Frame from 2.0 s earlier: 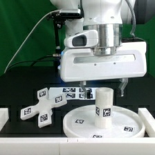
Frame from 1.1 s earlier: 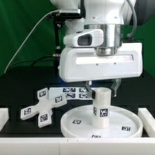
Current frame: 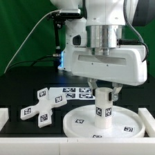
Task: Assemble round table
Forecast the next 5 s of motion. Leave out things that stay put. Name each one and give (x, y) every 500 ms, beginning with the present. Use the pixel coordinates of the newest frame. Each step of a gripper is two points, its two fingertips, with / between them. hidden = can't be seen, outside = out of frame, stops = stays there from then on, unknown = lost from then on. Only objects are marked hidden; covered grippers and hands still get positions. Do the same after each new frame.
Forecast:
gripper: (98, 96)/(111, 100) (101, 96)/(110, 100) (107, 96)/(104, 101) (109, 97)/(101, 102) (111, 96)/(99, 103) (111, 94)/(101, 102) (98, 88)/(94, 94) (87, 86)/(91, 89) (55, 87)/(71, 87) (51, 88)/(70, 88) (38, 89)/(54, 90)

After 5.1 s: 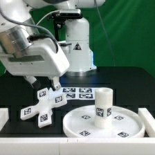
white cross-shaped table base: (44, 107) (44, 107) (44, 107) (44, 107) (44, 107) (44, 107) (44, 107) (44, 107) (43, 104) (46, 92) (56, 78)
gripper: (38, 88)/(54, 89) (31, 91)/(46, 94) (32, 96)/(48, 99) (32, 100)/(48, 104) (32, 101)/(47, 106) (33, 103)/(48, 108) (35, 104)/(50, 110) (37, 105)/(52, 111) (39, 106)/(49, 110) (41, 87)/(54, 89) (45, 83)/(59, 84)

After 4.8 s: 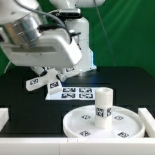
white cross-shaped table base: (53, 77) (61, 79) (81, 74) (97, 73) (102, 78) (103, 78) (104, 79) (103, 85) (102, 85) (102, 85) (104, 85)
gripper: (46, 80)/(60, 81) (54, 80)/(68, 81) (65, 77)/(82, 78) (92, 74)/(109, 75) (95, 79)/(113, 80) (94, 79)/(112, 80) (96, 78)/(114, 80) (95, 85)/(112, 87) (94, 85)/(111, 87) (98, 85)/(107, 89) (101, 85)/(107, 89)

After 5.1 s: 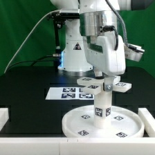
gripper: (100, 83)/(108, 89) (90, 73)/(113, 75) (90, 75)/(117, 74) (88, 78)/(116, 76) (90, 84)/(117, 82) (92, 86)/(114, 84) (94, 85)/(113, 85) (97, 84)/(111, 87) (101, 83)/(106, 88) (98, 74)/(114, 79) (92, 73)/(120, 72)

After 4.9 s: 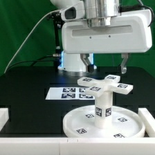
gripper: (93, 72)/(119, 73) (91, 75)/(119, 73) (91, 78)/(118, 75) (91, 82)/(118, 80) (92, 87)/(119, 85) (95, 86)/(114, 85) (96, 86)/(114, 87) (98, 85)/(111, 88) (99, 85)/(109, 89) (98, 71)/(119, 74) (94, 77)/(122, 76)

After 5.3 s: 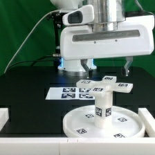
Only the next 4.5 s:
gripper: (92, 78)/(120, 76) (90, 80)/(115, 75) (93, 86)/(119, 82) (95, 89)/(115, 86) (96, 88)/(114, 88) (98, 87)/(111, 90) (98, 87)/(110, 91) (98, 76)/(117, 78) (93, 78)/(121, 76) (91, 79)/(118, 76)

